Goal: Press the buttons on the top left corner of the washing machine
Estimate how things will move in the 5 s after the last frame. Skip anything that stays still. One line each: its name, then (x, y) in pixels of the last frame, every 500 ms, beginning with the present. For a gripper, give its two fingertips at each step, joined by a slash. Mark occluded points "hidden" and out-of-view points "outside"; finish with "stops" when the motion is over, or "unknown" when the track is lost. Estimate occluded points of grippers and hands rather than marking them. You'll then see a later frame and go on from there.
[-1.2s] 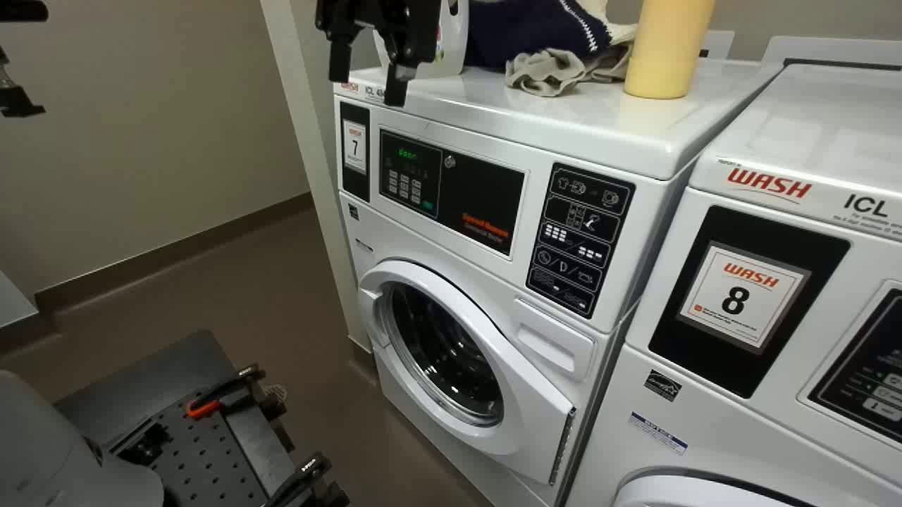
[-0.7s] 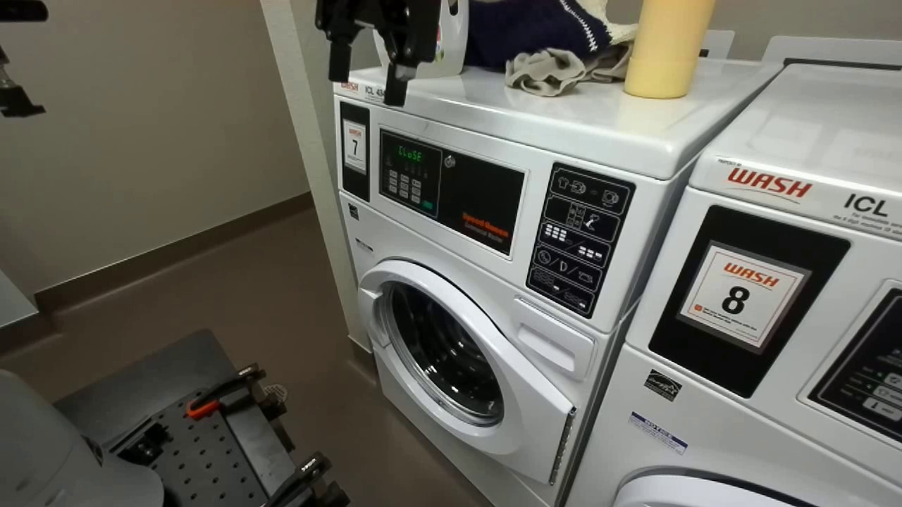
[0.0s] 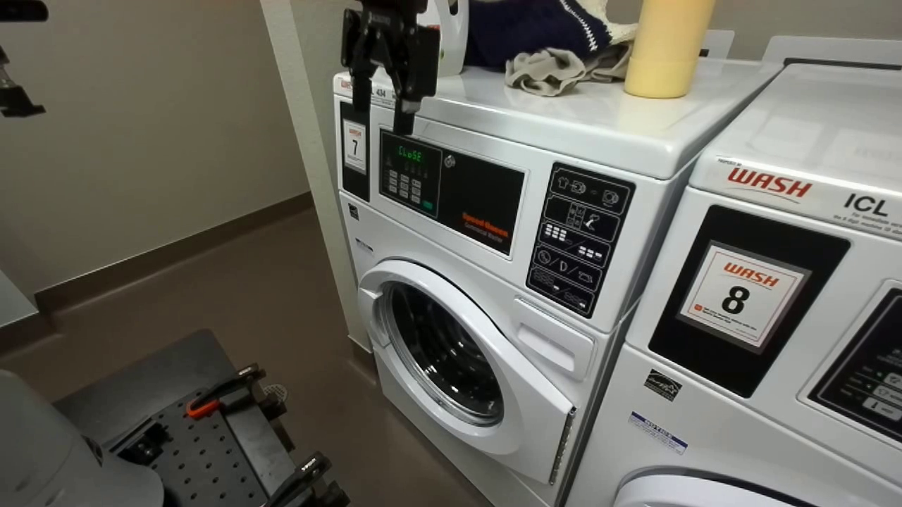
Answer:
gripper: (403, 133)/(364, 112) (390, 176)/(365, 151) (397, 193)/(378, 166) (383, 207)/(370, 184) (371, 213)/(367, 206) (375, 206)/(375, 205) (378, 201)/(377, 200) (365, 201)/(364, 200) (373, 195)/(373, 195) (377, 186)/(377, 186) (375, 188)/(375, 188)

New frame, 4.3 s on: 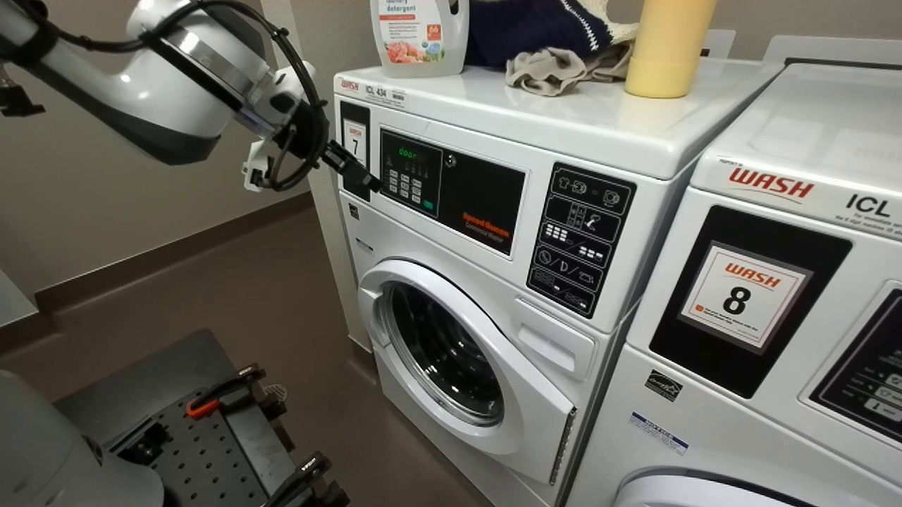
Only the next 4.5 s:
gripper: (378, 187)/(377, 187) (374, 188)/(373, 187) (375, 188)/(375, 188) (379, 201)/(379, 201) (385, 193)/(385, 193) (388, 192)/(388, 192) (406, 197)/(406, 197) (407, 197)/(406, 197) (402, 195)/(402, 195) (375, 175)/(374, 175)

